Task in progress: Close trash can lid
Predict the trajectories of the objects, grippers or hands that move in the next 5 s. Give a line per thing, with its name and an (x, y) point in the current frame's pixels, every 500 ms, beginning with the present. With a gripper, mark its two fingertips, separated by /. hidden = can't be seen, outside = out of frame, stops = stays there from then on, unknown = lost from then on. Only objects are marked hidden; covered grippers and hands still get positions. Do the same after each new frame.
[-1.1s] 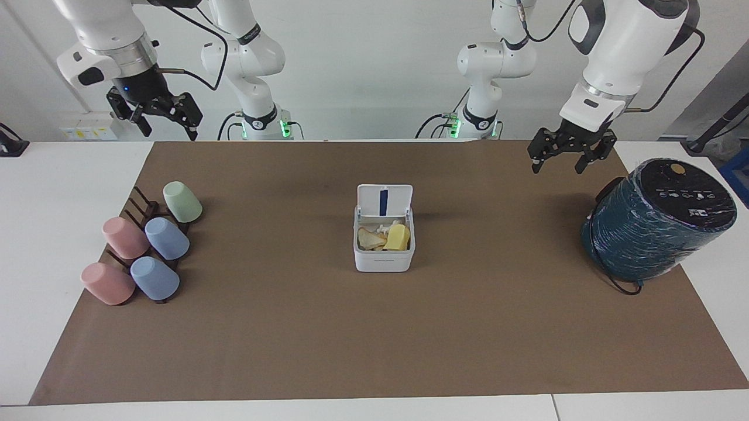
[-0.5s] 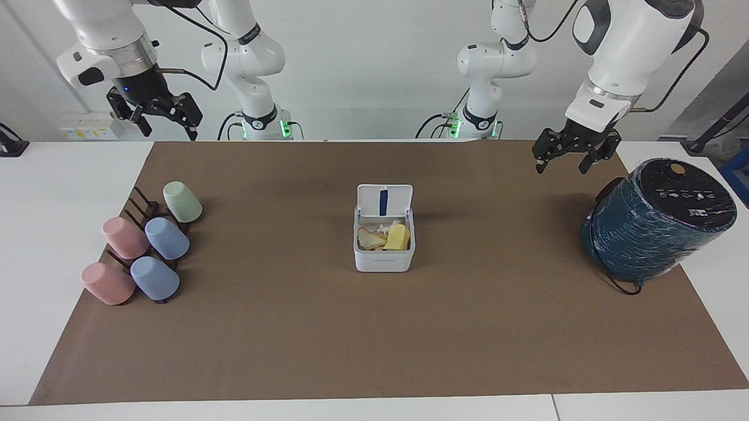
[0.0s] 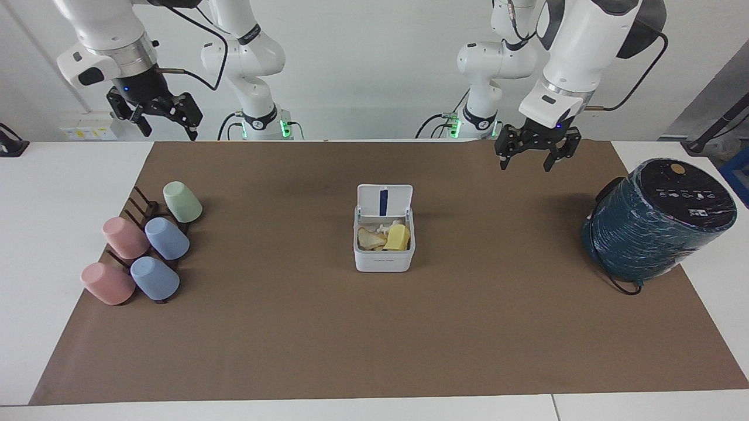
white trash can lid: (384, 201) (384, 201) (384, 201) (384, 201) (384, 206) (384, 214) (384, 223) stops
right gripper: (503, 168)/(547, 171) (436, 166)/(476, 165) (410, 169)/(424, 169) (396, 182)/(400, 182) (387, 197)/(390, 198) (384, 215)/(387, 216) (384, 227)/(387, 228) (383, 234)/(386, 235) stops

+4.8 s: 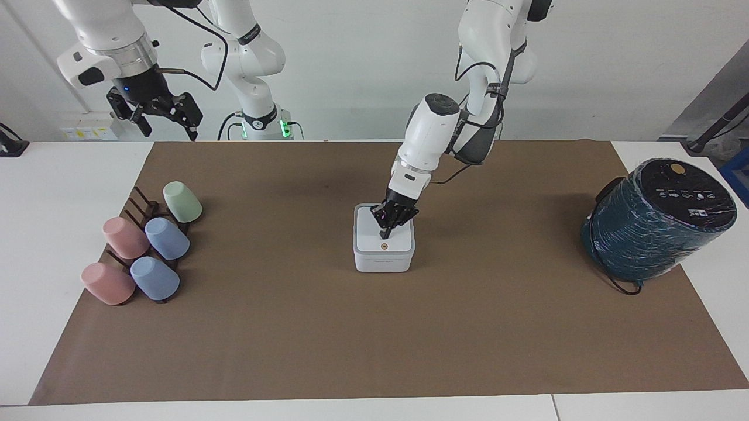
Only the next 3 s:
right gripper: (383, 237)/(386, 239) (388, 226)/(392, 227) (445, 205)/(449, 206) (522, 178)/(526, 180) (532, 168)/(559, 168) (527, 164)/(571, 164) (527, 164)/(571, 165)

